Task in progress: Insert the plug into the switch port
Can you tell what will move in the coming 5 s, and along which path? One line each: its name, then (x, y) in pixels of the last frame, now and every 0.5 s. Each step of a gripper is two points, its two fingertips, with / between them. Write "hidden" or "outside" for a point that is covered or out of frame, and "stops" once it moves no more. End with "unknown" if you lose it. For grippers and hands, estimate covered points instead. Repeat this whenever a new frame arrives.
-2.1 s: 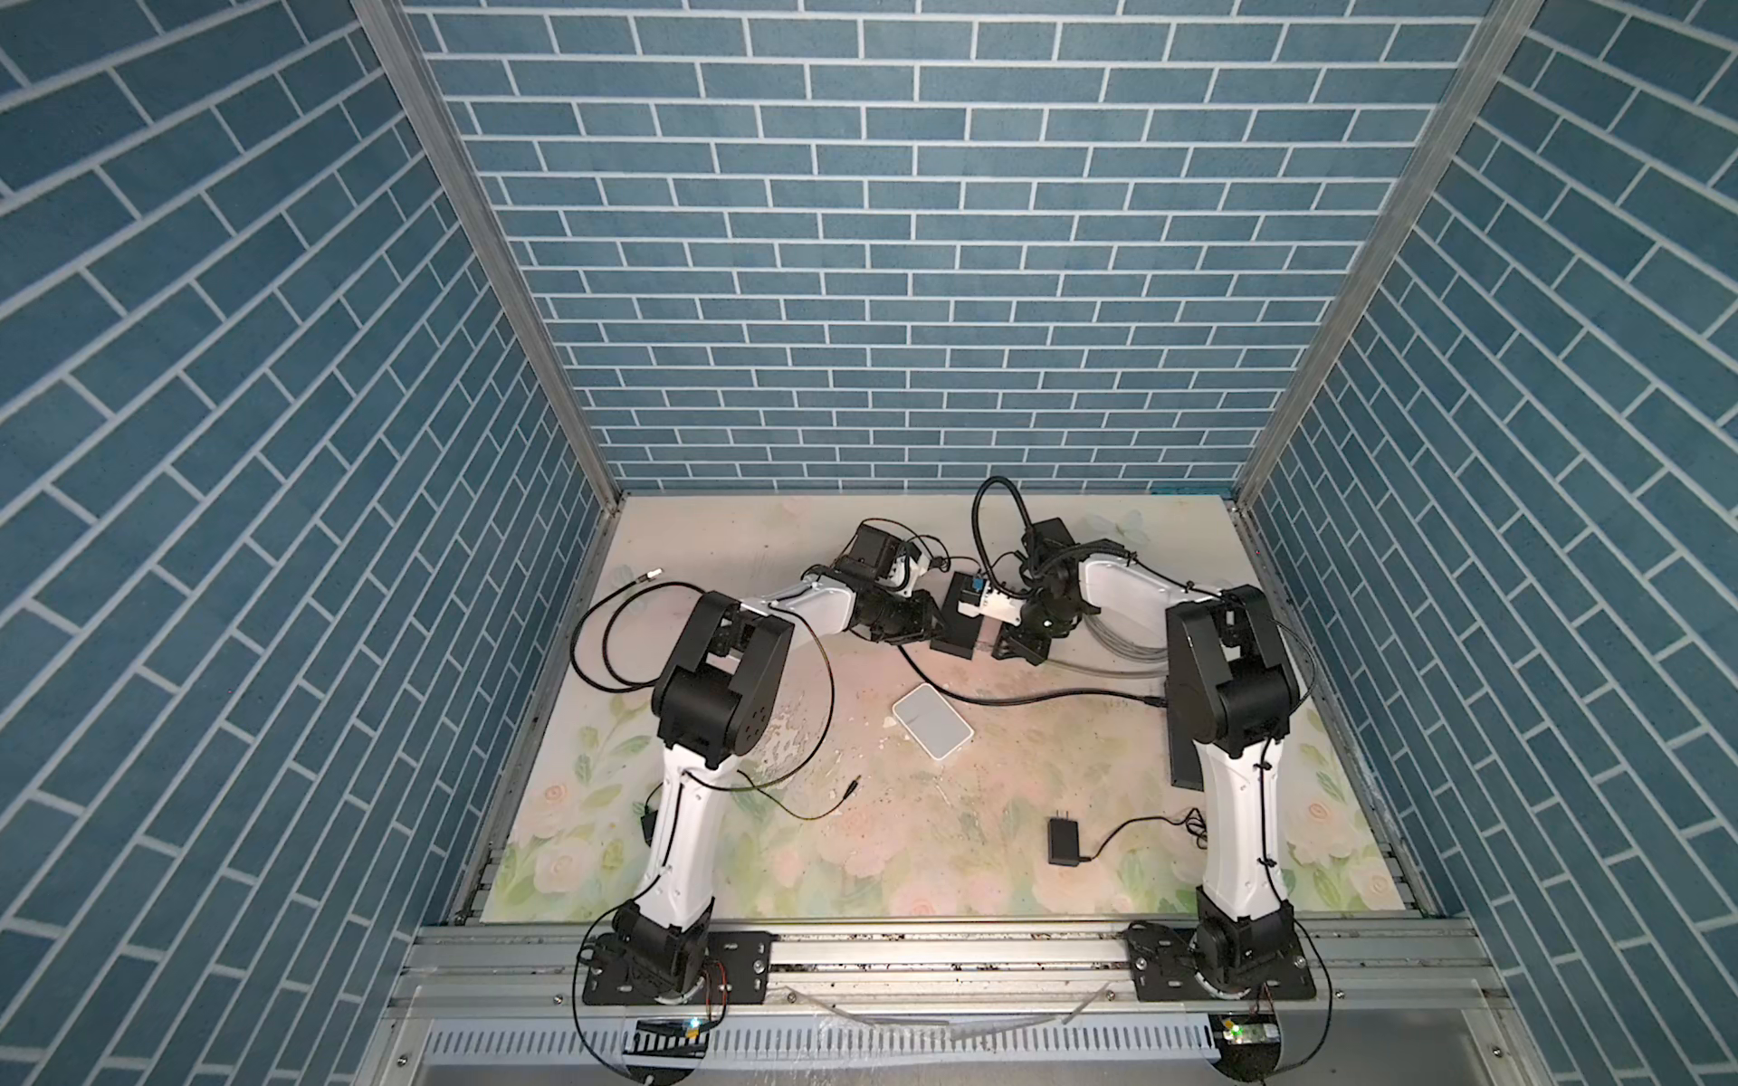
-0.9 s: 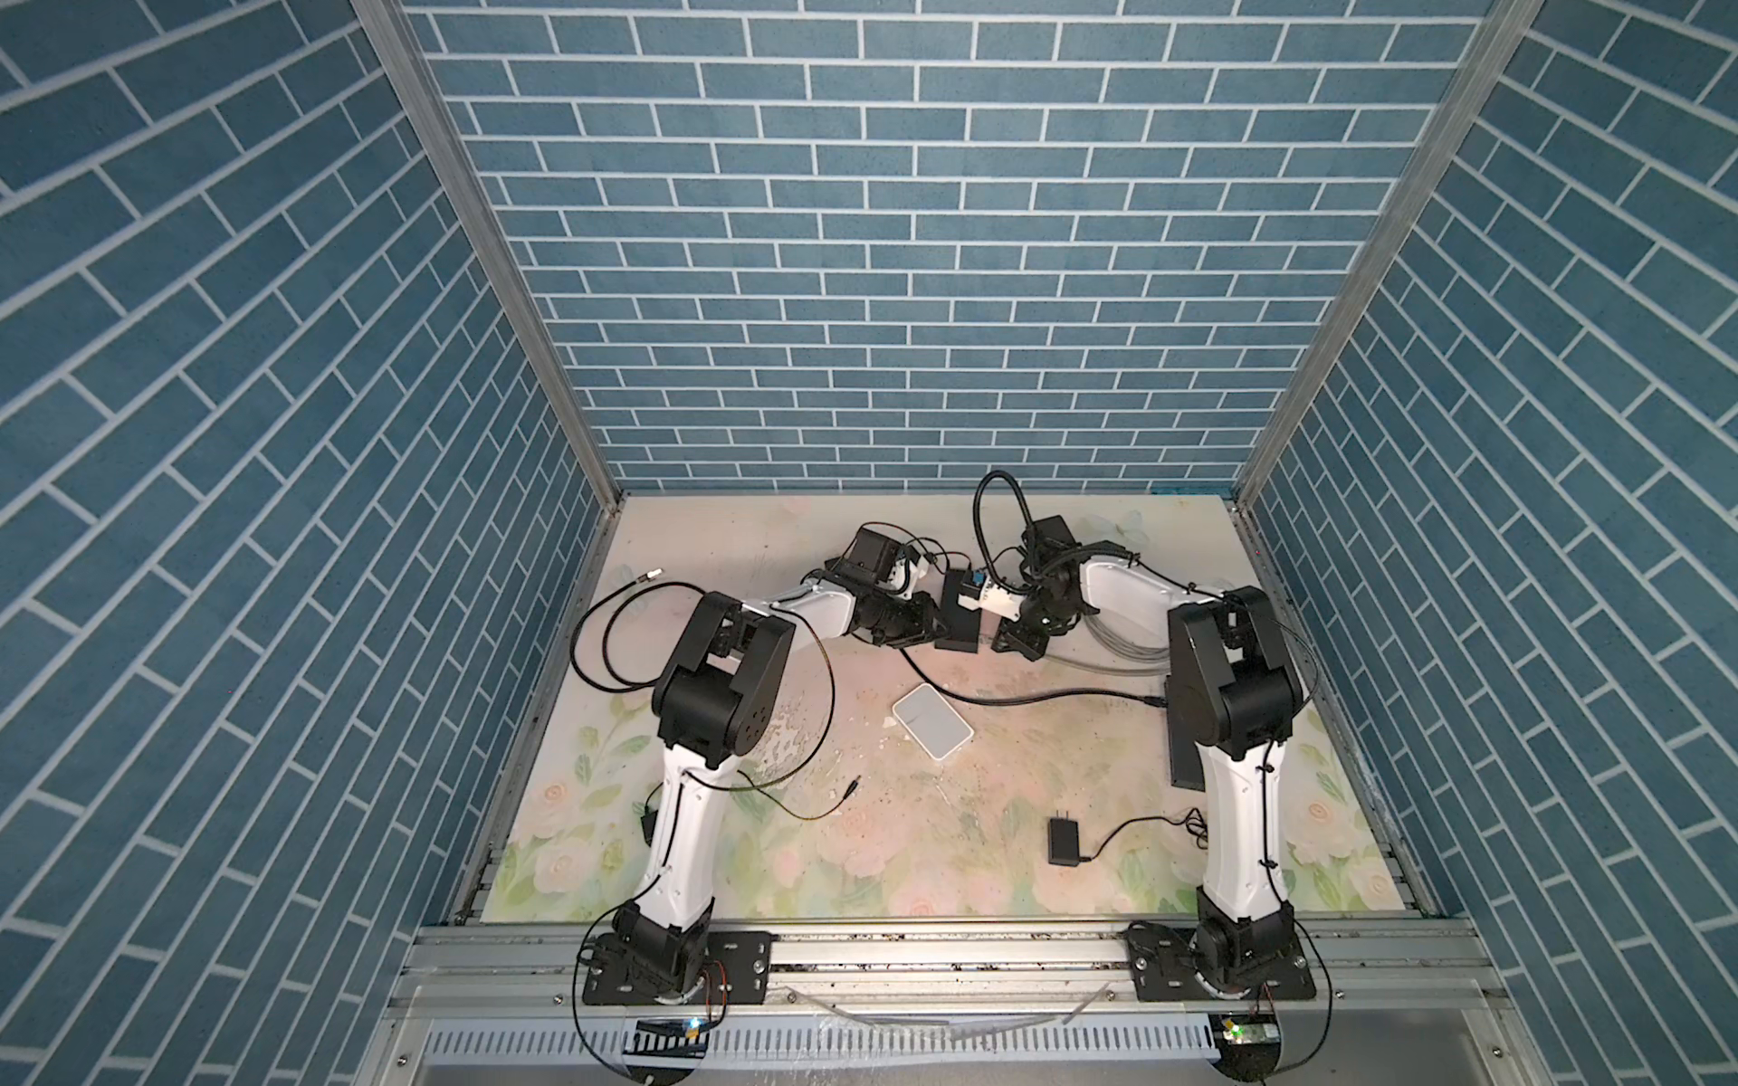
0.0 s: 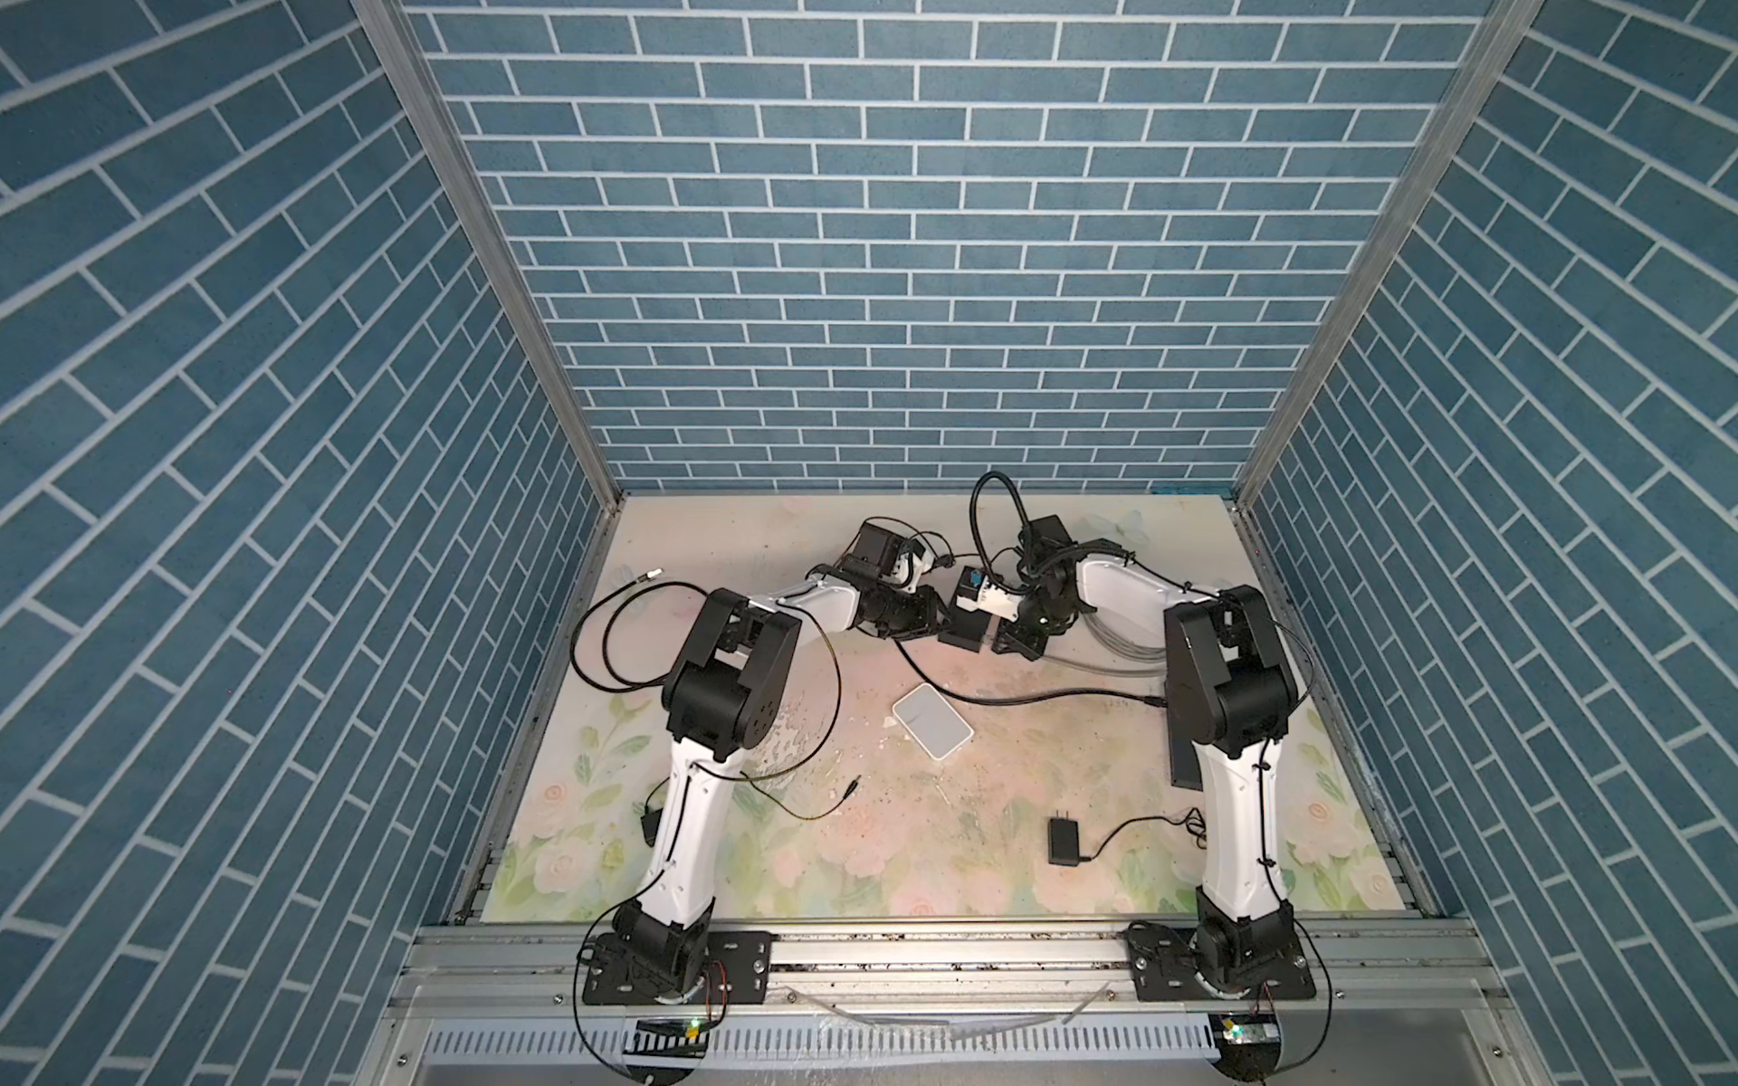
robot's right gripper: (991, 649)/(992, 647) (989, 645)/(990, 642) (986, 645)/(989, 636) (990, 632)/(993, 617) (998, 643)/(1001, 629) (1006, 664)/(1008, 657) (1003, 653)/(1003, 651) (1000, 652)/(1000, 652) (1001, 652)/(1002, 649) (1019, 639)/(1022, 628) (1015, 642)/(1018, 632)

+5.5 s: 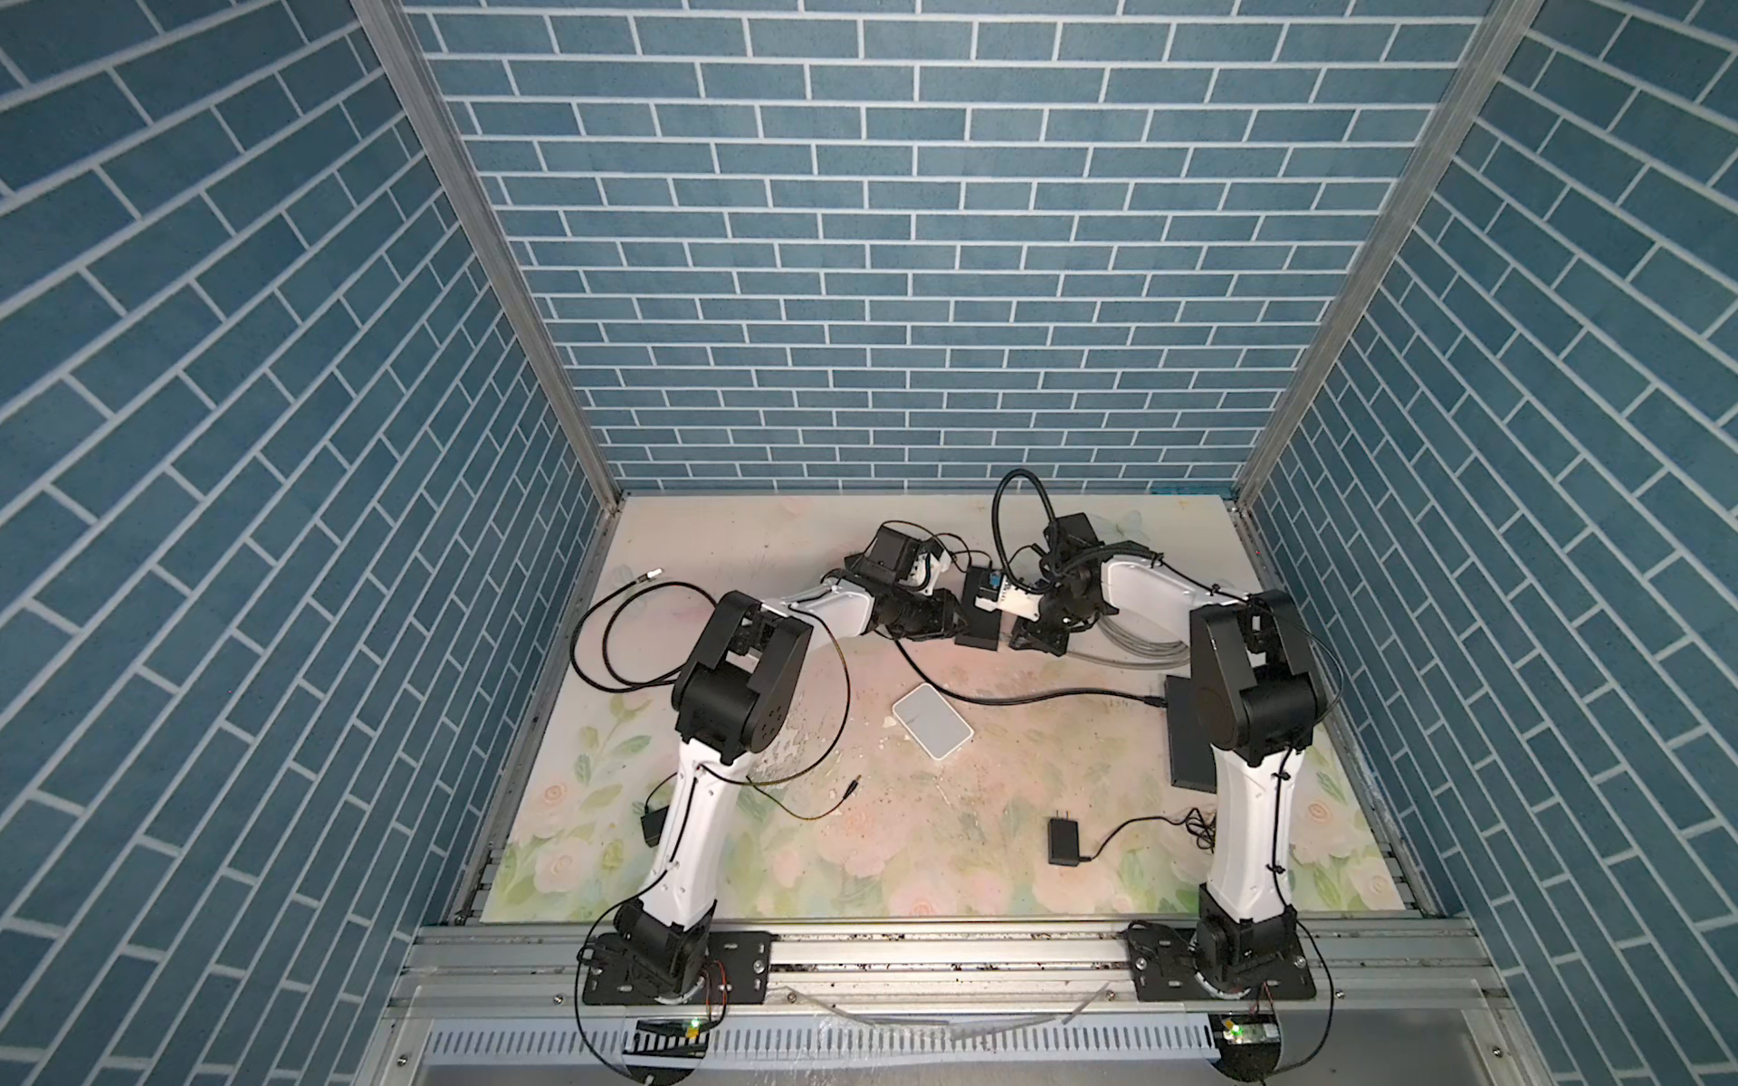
robot's left gripper: (955, 627)/(971, 626) (960, 619)/(975, 617) (963, 625)/(977, 623) (965, 625)/(978, 621) (964, 622)/(978, 619) (909, 588)/(926, 584) (844, 550)/(899, 557) (760, 530)/(824, 543) (769, 656)/(817, 659) (815, 790)/(843, 804) (834, 797)/(854, 807)
robot's right gripper: (1012, 647)/(1014, 637) (1011, 648)/(1012, 646) (1012, 646)/(1012, 644) (1011, 645)/(1012, 643) (1011, 644)/(1012, 642) (1015, 623)/(1015, 620) (1019, 621)/(1040, 573) (1052, 540)/(1099, 509) (985, 647)/(1026, 625) (985, 676)/(1027, 663) (992, 687)/(1031, 678)

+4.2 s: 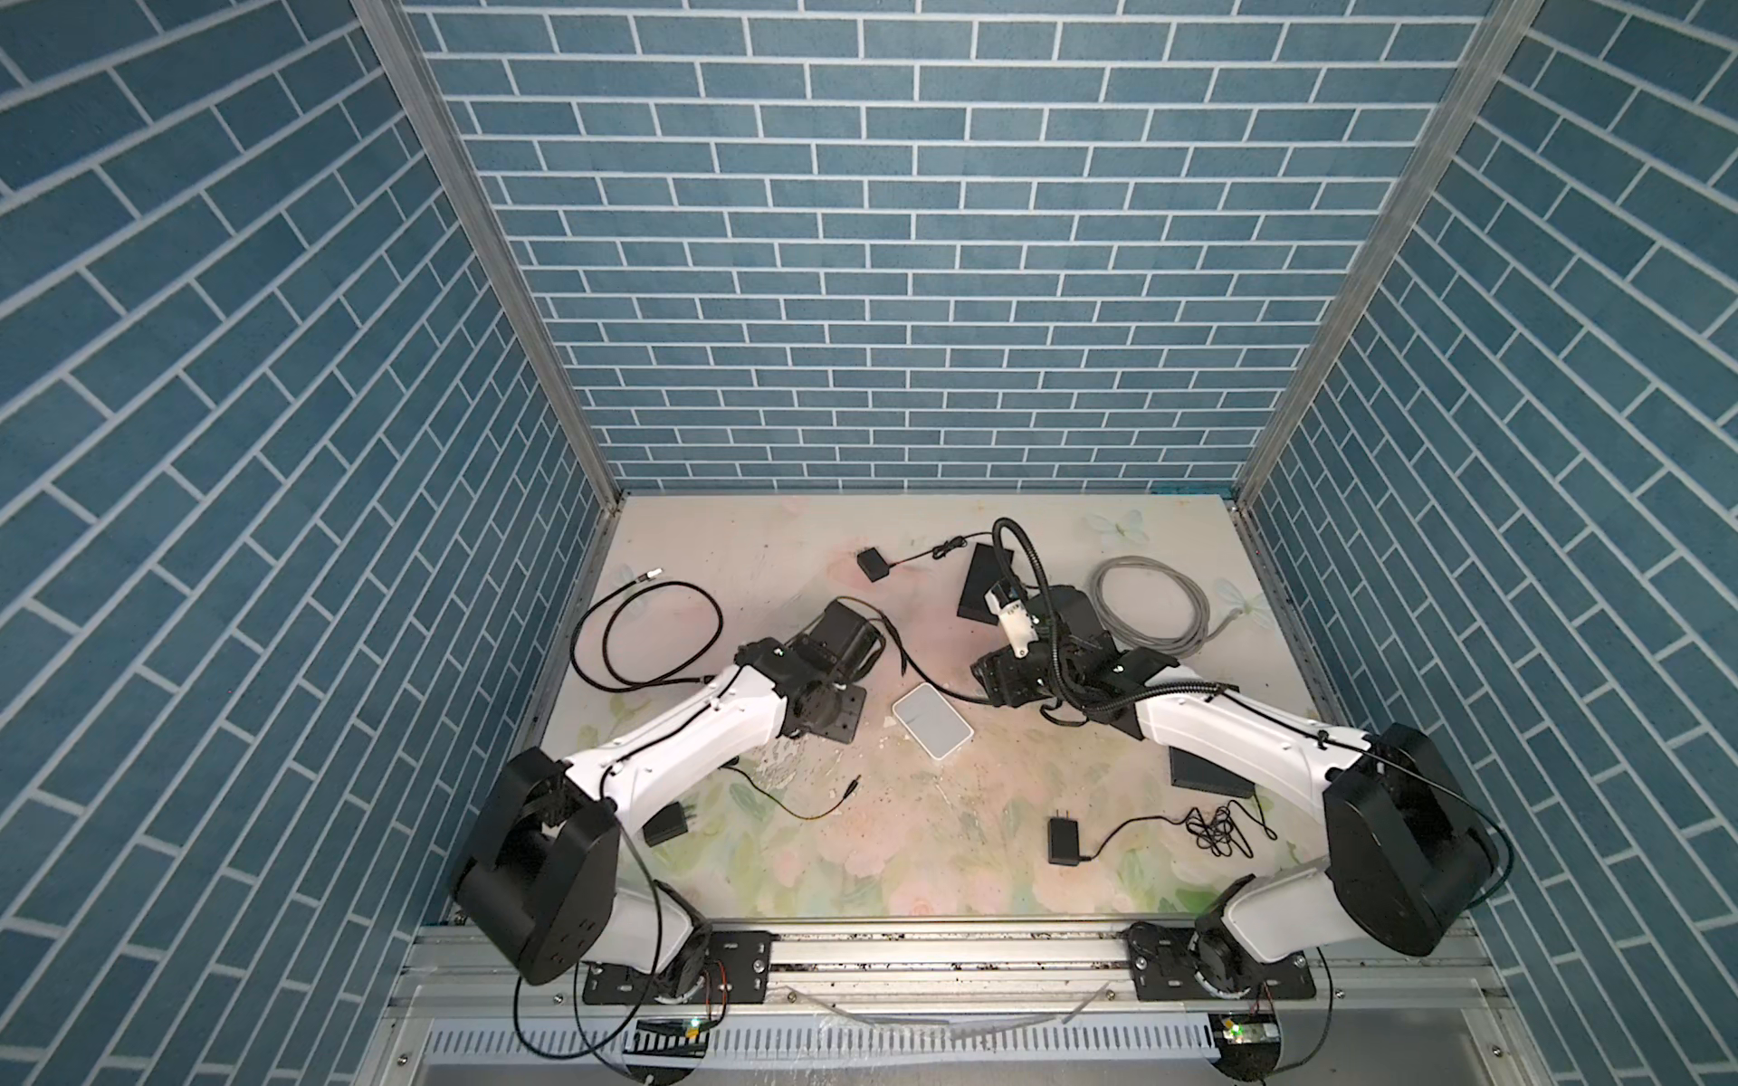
black power adapter with cord and barrel plug: (739, 795) (741, 792) (744, 788) (747, 785) (772, 776) (782, 771) stops
robot's left gripper: (810, 708)/(844, 718) (822, 796)/(848, 809) (842, 792)/(855, 799) (872, 759)/(876, 759) (900, 714)/(903, 712) (908, 702)/(911, 701) (905, 698)/(909, 696) (877, 698)/(901, 686) (889, 703)/(902, 698) stops
robot's right gripper: (976, 667)/(1018, 648) (987, 681)/(1029, 670) (994, 690)/(1031, 681) (979, 691)/(1009, 688) (905, 721)/(926, 712) (898, 724)/(912, 718) (903, 711)/(904, 711) (899, 730)/(899, 730) (892, 733)/(893, 733) (891, 735)/(896, 733) (901, 746)/(913, 740)

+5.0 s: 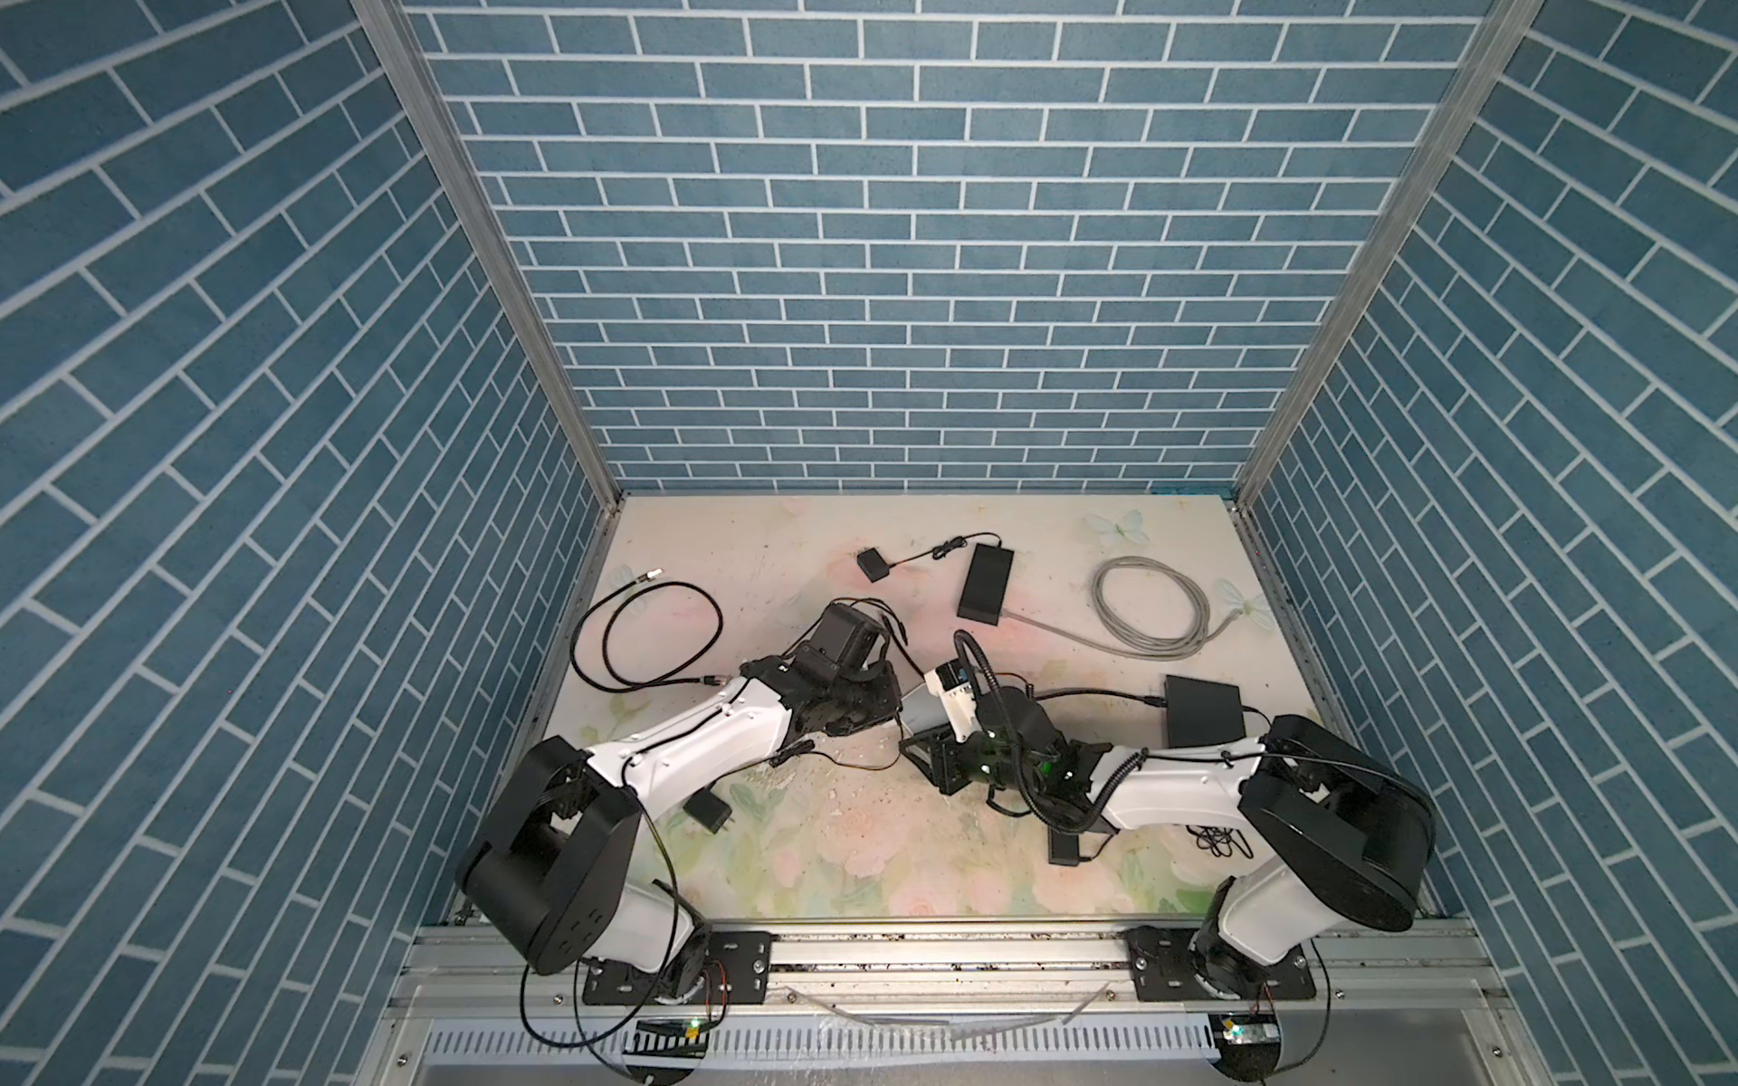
black power adapter with cord and barrel plug: (787, 766) (787, 766) (787, 766) (822, 779) (868, 795) stops
robot's left gripper: (893, 704)/(896, 702) (893, 704)/(897, 703) (888, 705)/(901, 700) (876, 679)/(907, 674) (907, 679)/(938, 687) stops
robot's right gripper: (901, 746)/(913, 740) (896, 732)/(902, 729) (899, 731)/(899, 731) (945, 747)/(945, 747) (1005, 799)/(1005, 799) (982, 781)/(982, 781) stops

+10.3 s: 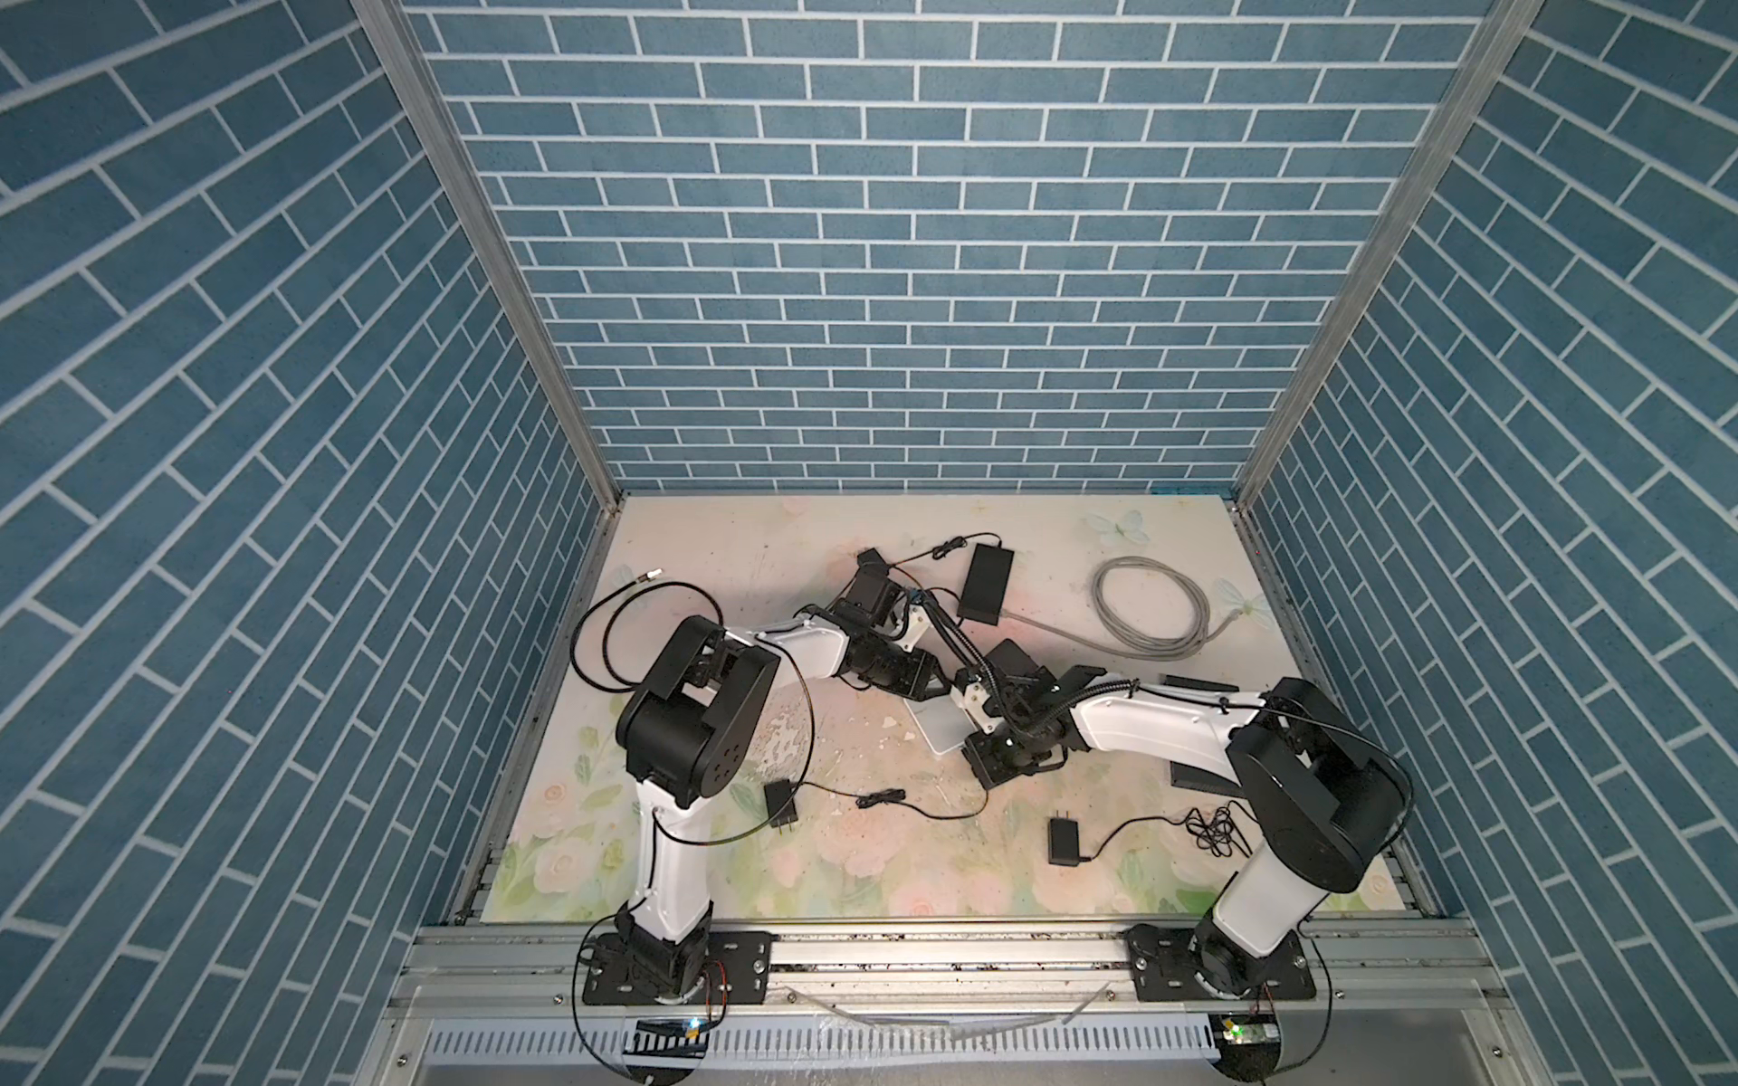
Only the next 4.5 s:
robot's left gripper: (932, 690)/(950, 696) (920, 691)/(937, 696) (921, 690)/(938, 694) (919, 688)/(935, 692) (899, 700)/(923, 701) (822, 643)/(858, 642) (706, 661)/(736, 675) (696, 671)/(714, 693) (735, 681)/(735, 682) (745, 630)/(765, 650)
robot's right gripper: (976, 767)/(976, 767) (975, 760)/(975, 760) (972, 760)/(972, 760) (970, 753)/(971, 753) (945, 687)/(957, 682) (948, 689)/(970, 680) (943, 701)/(964, 692) (943, 702)/(963, 692) (947, 705)/(969, 696) (942, 690)/(962, 682)

